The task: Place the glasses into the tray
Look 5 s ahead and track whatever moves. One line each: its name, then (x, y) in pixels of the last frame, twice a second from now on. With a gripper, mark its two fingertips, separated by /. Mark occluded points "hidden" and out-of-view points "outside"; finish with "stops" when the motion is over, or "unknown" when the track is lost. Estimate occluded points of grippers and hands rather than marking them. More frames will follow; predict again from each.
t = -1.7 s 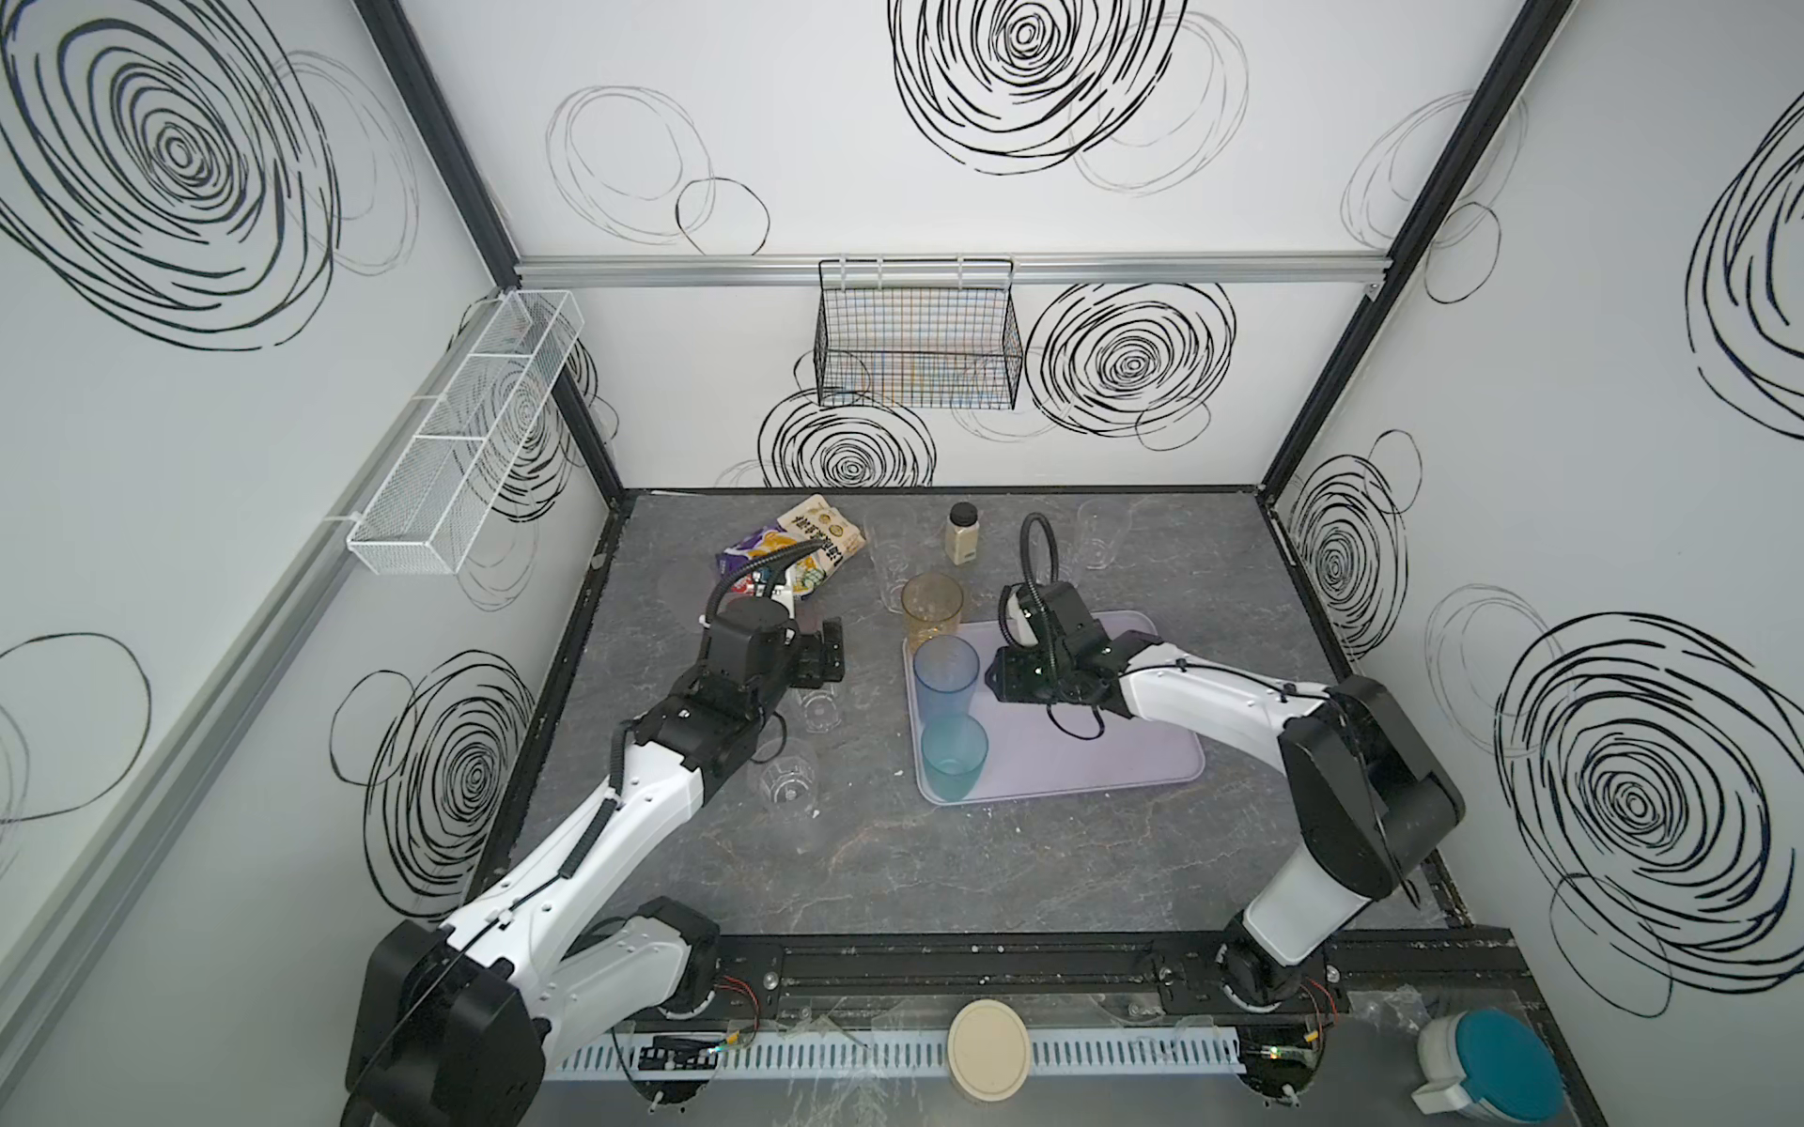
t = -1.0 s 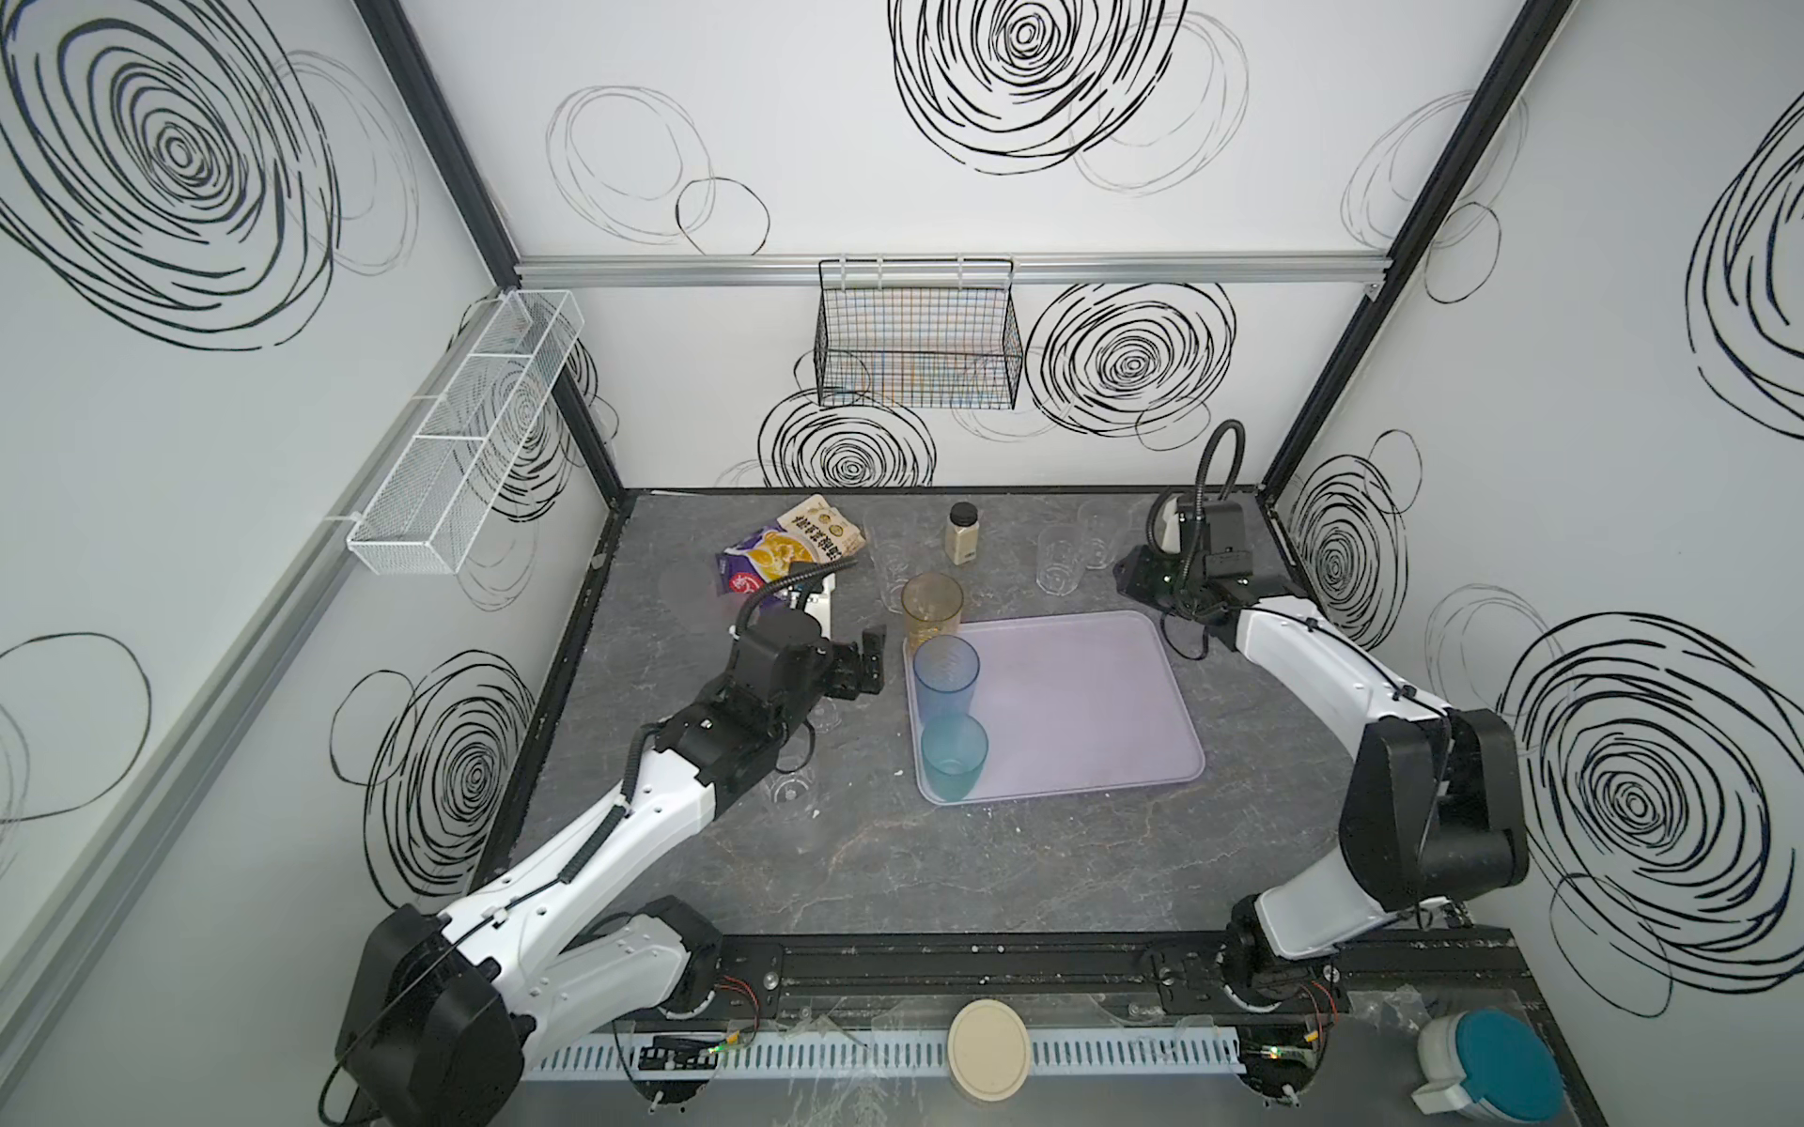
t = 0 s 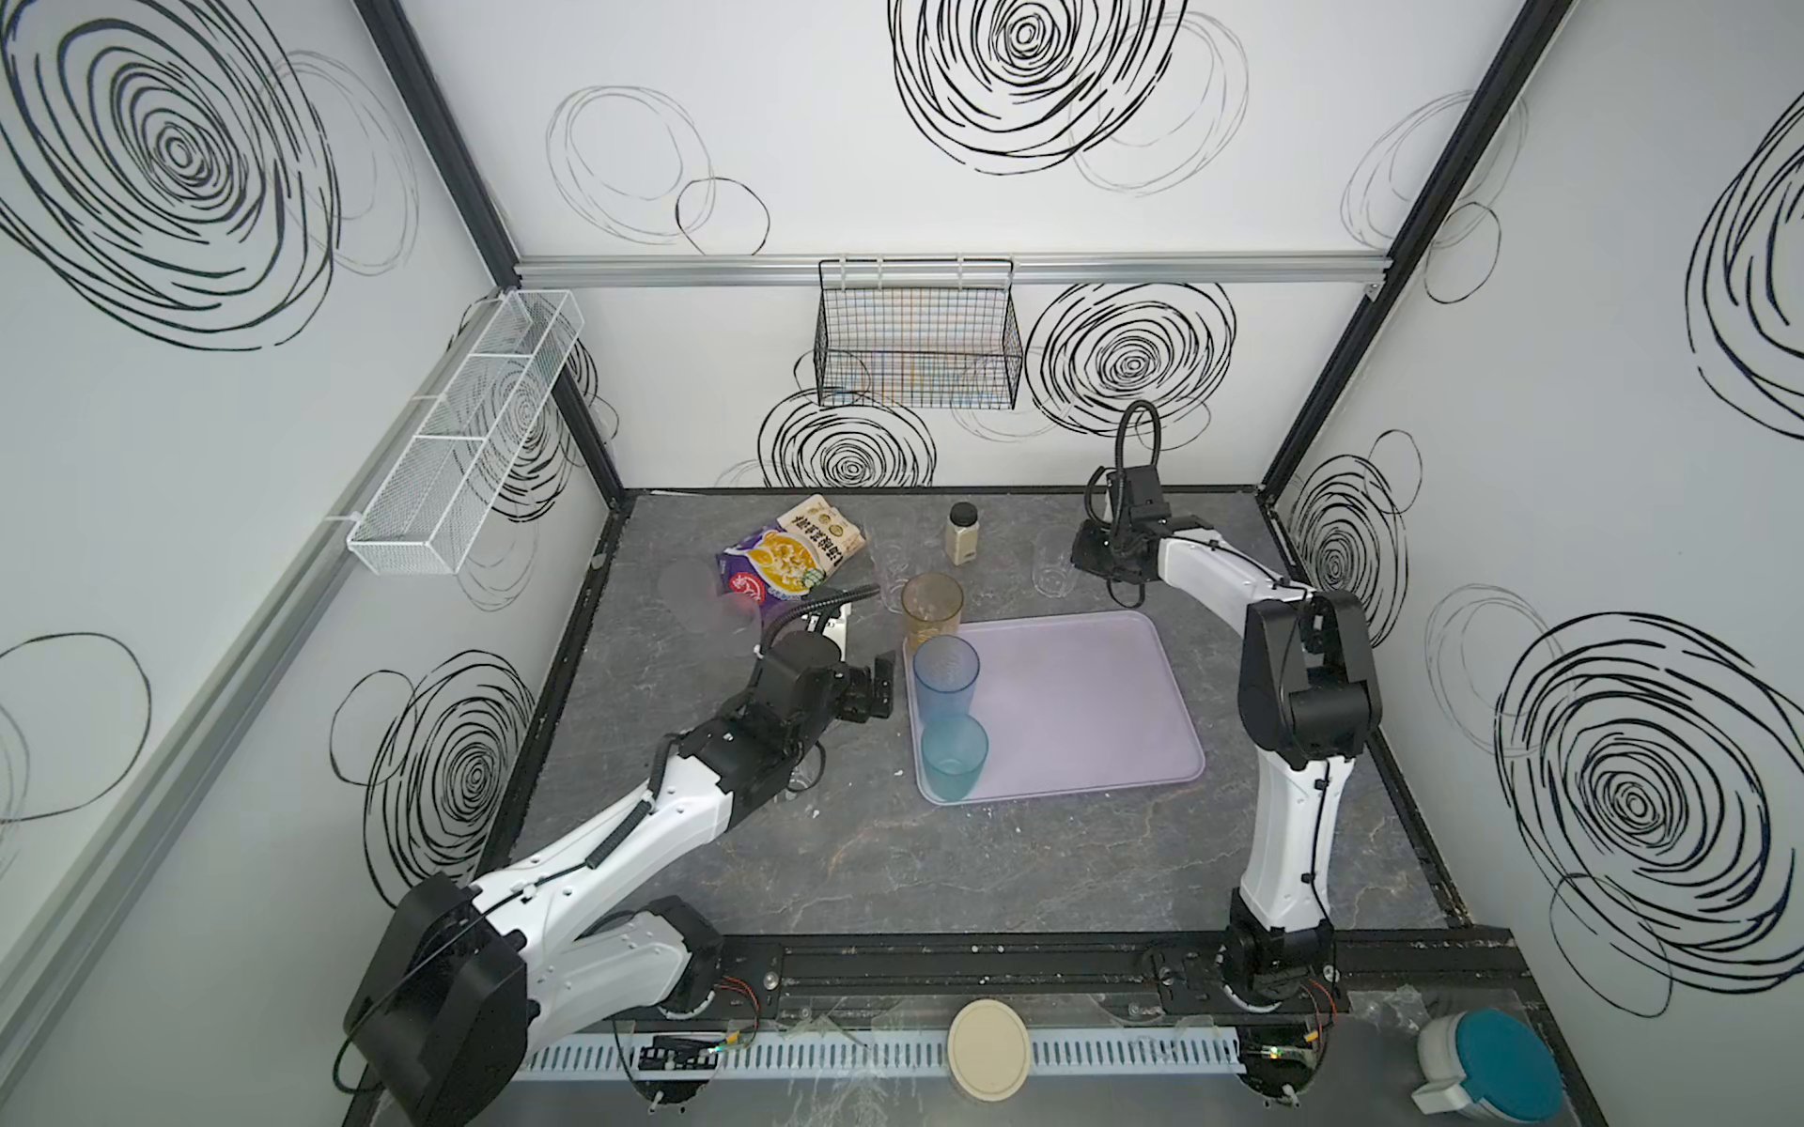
clear glass: (1060, 569) (1050, 567) (1040, 565) (1025, 574) (1007, 594) (997, 606) stops
robot's right gripper: (1075, 554)/(1087, 558) (1081, 559)/(1083, 560) (1069, 535)/(1072, 535) (1052, 575)/(1055, 575) (1041, 583)/(1043, 583) (1027, 605)/(1029, 605) (1020, 620)/(1022, 620) (1021, 615)/(1023, 615) (1020, 612)/(1025, 611) (1024, 597)/(1039, 598) (1105, 547)/(1126, 558)

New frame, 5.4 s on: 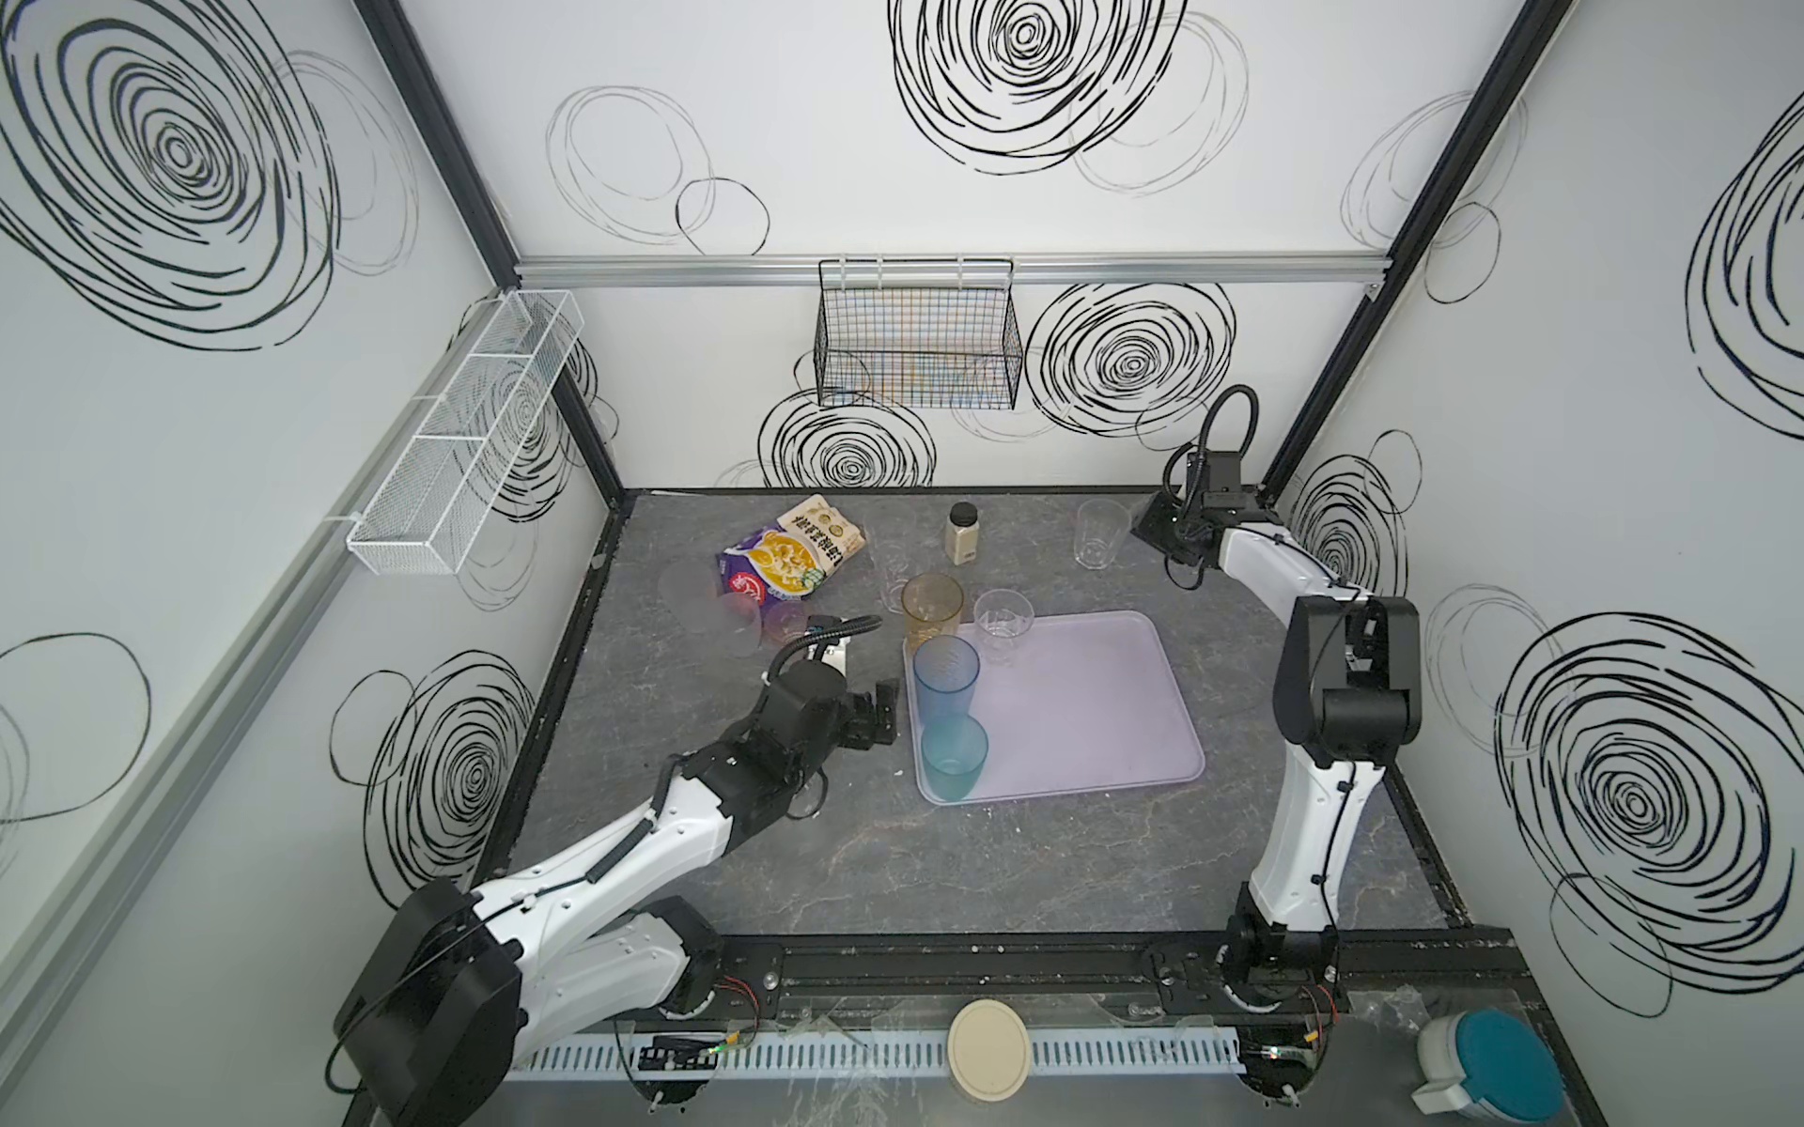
clear glass: (1096, 541) (1096, 541) (1091, 549) (1065, 572) (1042, 654) (1019, 677) stops
robot's right gripper: (1130, 518)/(1151, 532) (1111, 524)/(1125, 534) (1114, 550)/(1118, 552) (1093, 574)/(1098, 575) (1070, 667)/(1075, 667) (1033, 674)/(1042, 673) (1026, 658)/(1031, 657) (1026, 657)/(1031, 657) (1028, 662)/(1033, 661) (1028, 670)/(1040, 668) (1042, 639)/(1065, 639)

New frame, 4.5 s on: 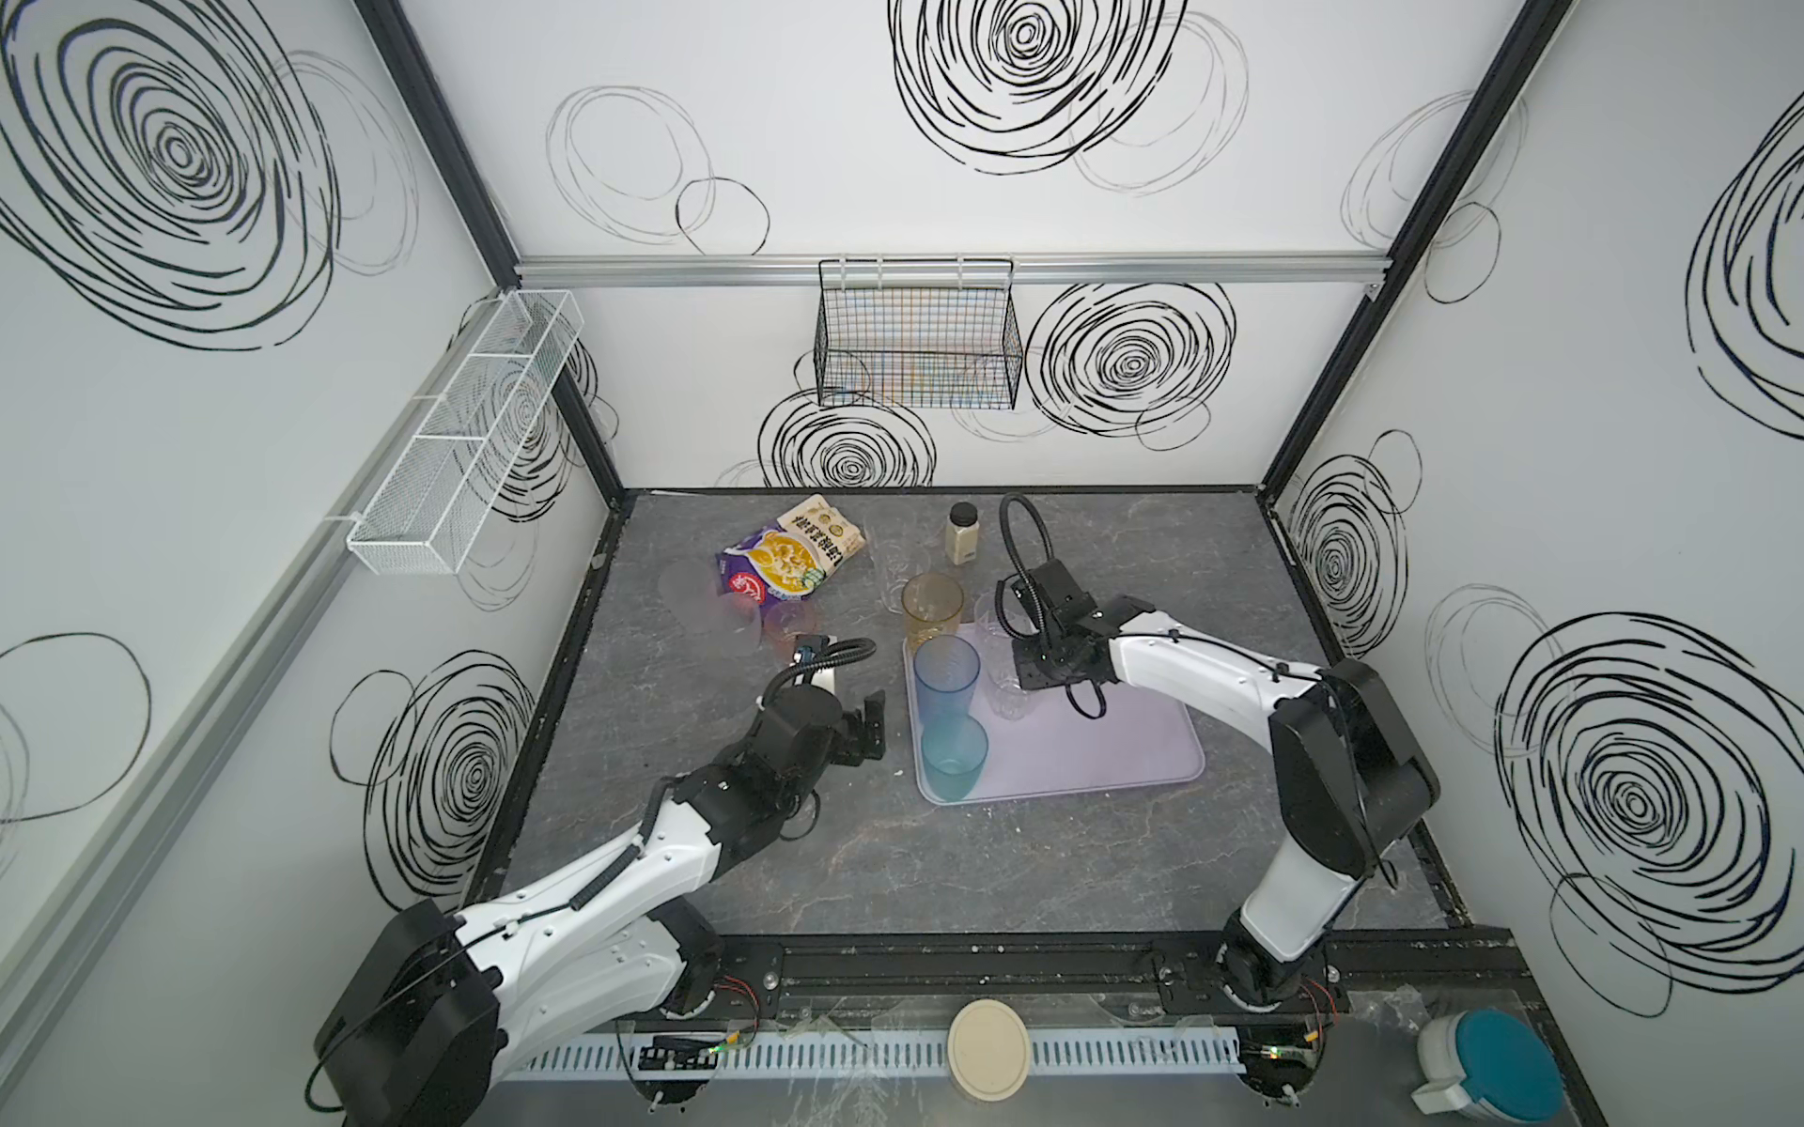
clear glass: (888, 594) (888, 594) (888, 594) (888, 594) (888, 594) (888, 594) (888, 594) (888, 594) (883, 583) (876, 560) (889, 510)
robot's left gripper: (813, 690)/(881, 695) (812, 690)/(880, 695) (812, 689)/(880, 693) (791, 617)/(860, 618) (820, 547)/(886, 547) (847, 548)/(900, 553) (865, 562)/(899, 565) (869, 561)/(881, 562) (861, 552)/(863, 552) (840, 543)/(842, 543) (851, 497)/(853, 497)
robot's right gripper: (1028, 670)/(1040, 668) (1042, 639)/(1065, 639) (1054, 629)/(1077, 632) (1054, 660)/(1075, 662) (1092, 674)/(1114, 678) (1093, 677)/(1114, 680) (1077, 674)/(1098, 676) (1073, 674)/(1094, 675) (1067, 671)/(1087, 673) (1065, 670)/(1085, 673) (1079, 658)/(1099, 661)

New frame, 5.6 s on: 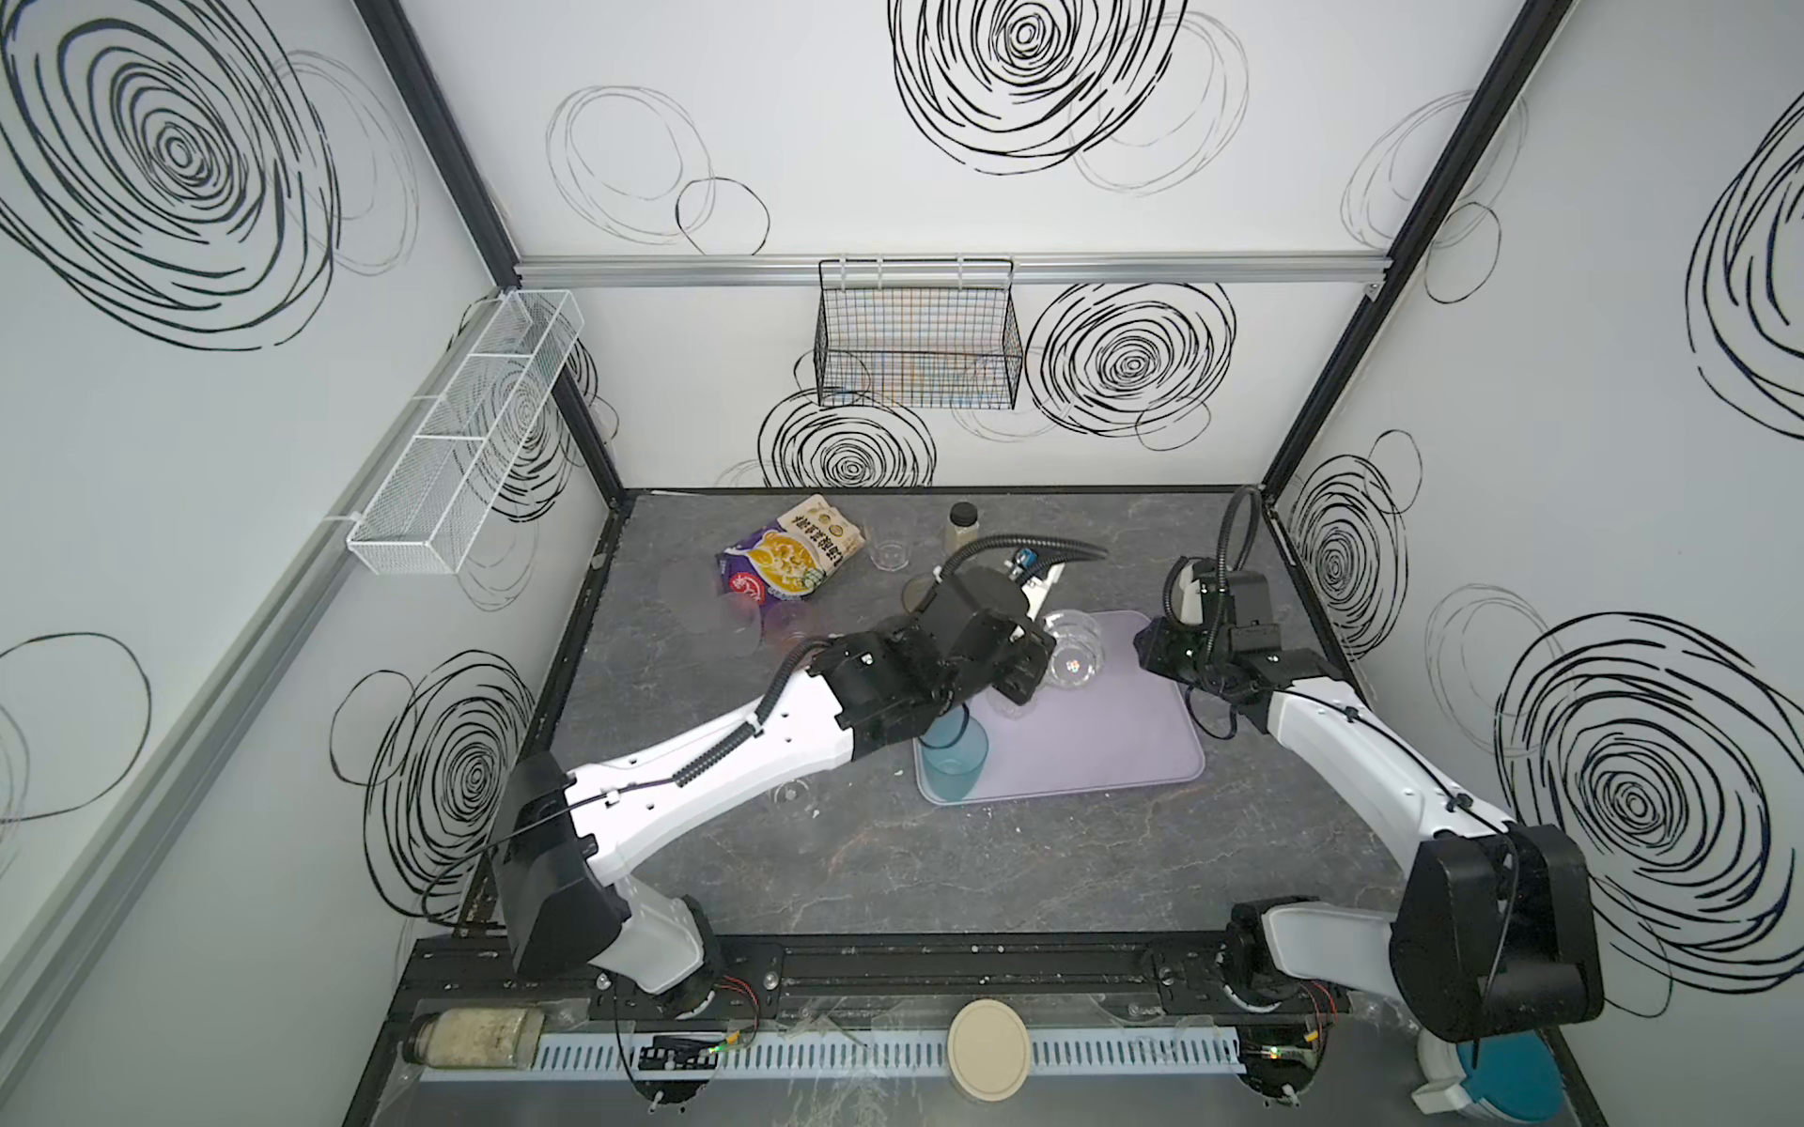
clear glass: (1068, 651) (1051, 747) (1046, 755) (1037, 749) (1032, 747) stops
robot's left gripper: (1039, 623)/(1041, 624) (1025, 714)/(1027, 716) (1020, 726)/(1021, 727) (1011, 719)/(1013, 720) (1009, 717)/(1018, 723) (1015, 705)/(1029, 714) (930, 604)/(965, 617) (742, 633)/(782, 624) (732, 664)/(780, 646) (766, 662)/(807, 652) (783, 683)/(804, 680)
robot's right gripper: (1129, 640)/(1147, 646) (1116, 644)/(1133, 649) (1104, 658)/(1121, 663) (1102, 662)/(1119, 667) (1098, 664)/(1116, 668) (1086, 667)/(1104, 672) (1072, 659)/(1090, 663) (1023, 616)/(1042, 617) (943, 587)/(963, 583) (968, 625)/(988, 620) (1009, 626)/(1029, 624)

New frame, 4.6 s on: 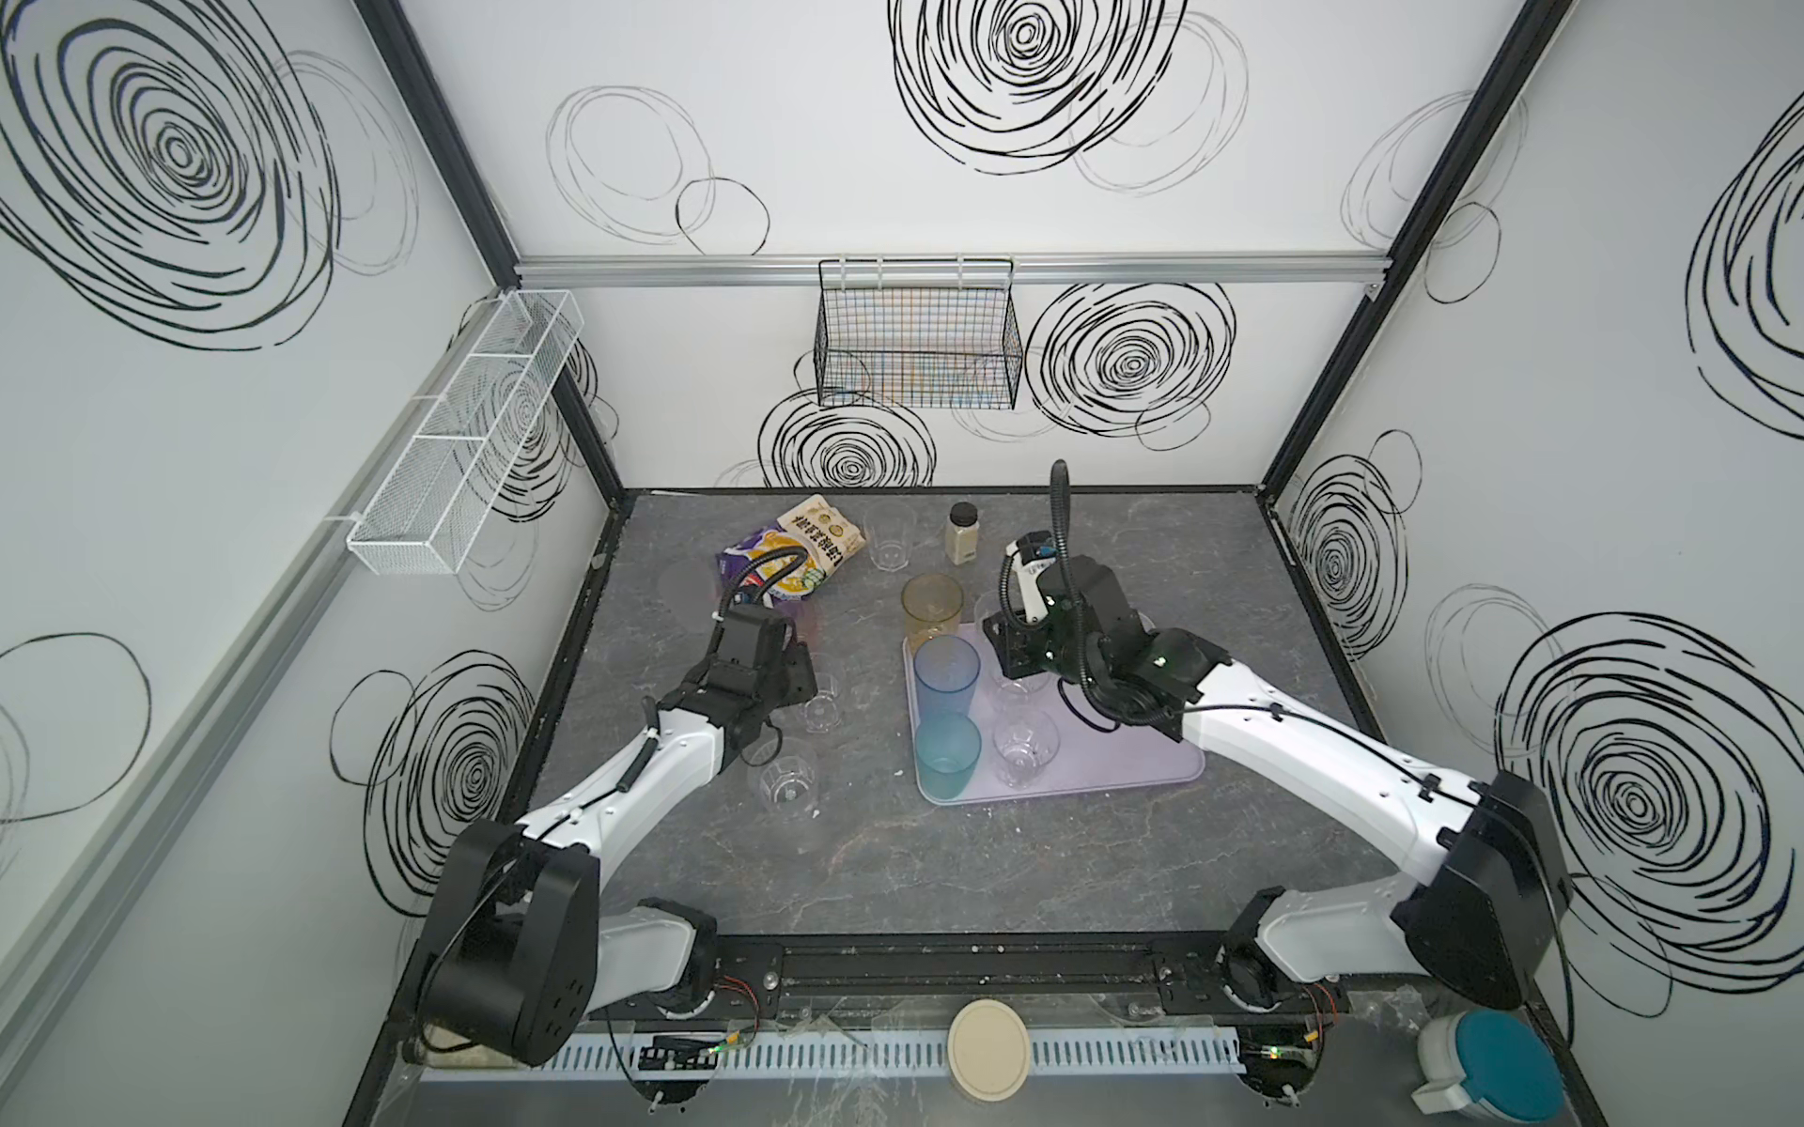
clear glass: (815, 696) (815, 696) (886, 634) (963, 568) (1101, 623) (1101, 679) (1076, 678) (1074, 676) (1073, 672) (1069, 656) (1065, 632)
robot's left gripper: (769, 671)/(807, 662) (785, 682)/(799, 680) (788, 662)/(792, 662) (886, 551)/(889, 551) (1108, 609)/(1112, 611) (1090, 648)/(1096, 653) (1072, 643)/(1083, 651) (997, 598)/(1014, 606) (850, 608)/(872, 612) stops
robot's right gripper: (983, 627)/(1003, 623) (1009, 629)/(1028, 626) (1036, 611)/(1056, 610) (1122, 605)/(1140, 610) (1209, 624)/(1226, 637) (1182, 647)/(1200, 661) (1131, 667)/(1152, 679) (1099, 662)/(1120, 670) (1091, 650)/(1103, 653) (1095, 632)/(1100, 633) (1092, 614)/(1097, 615)

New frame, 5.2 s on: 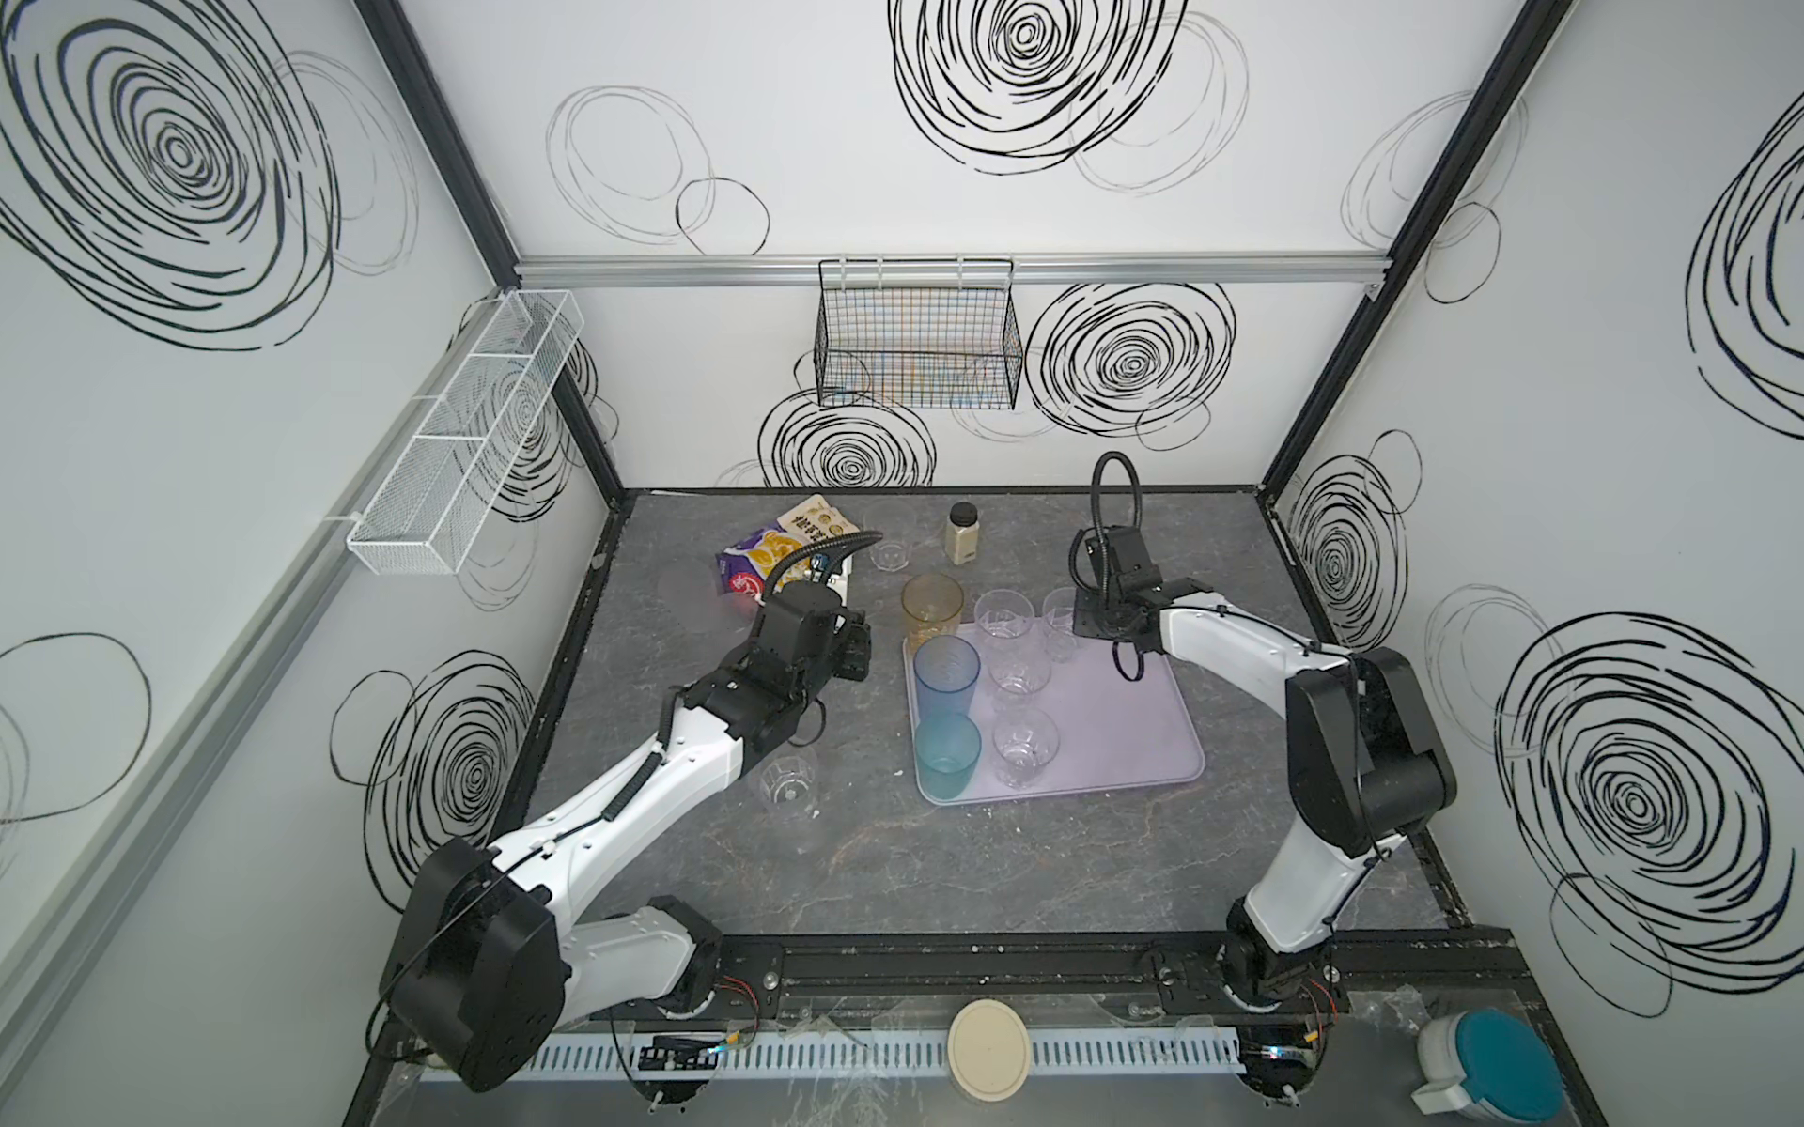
clear glass: (784, 775) (784, 775) (784, 775) (784, 775) (784, 775) (784, 766) (887, 626) (1050, 582) (1109, 649) (1087, 673) (1071, 673)
robot's left gripper: (840, 612)/(862, 615) (830, 615)/(865, 618) (741, 635)/(788, 631) (663, 667)/(714, 641) (666, 681)/(716, 652) (664, 659)/(714, 630) (663, 572)/(719, 547) (879, 608)/(941, 626) (842, 628)/(905, 645) (815, 644)/(876, 653) (812, 644)/(872, 652)
robot's right gripper: (1089, 614)/(1102, 616) (1091, 592)/(1112, 596) (957, 617)/(980, 613) (811, 751)/(833, 737) (797, 752)/(810, 744) (811, 741)/(813, 739) (904, 584)/(906, 583) (1111, 572)/(1113, 572) (1145, 644)/(1148, 644) (1118, 655)/(1120, 655) (1109, 659)/(1111, 659)

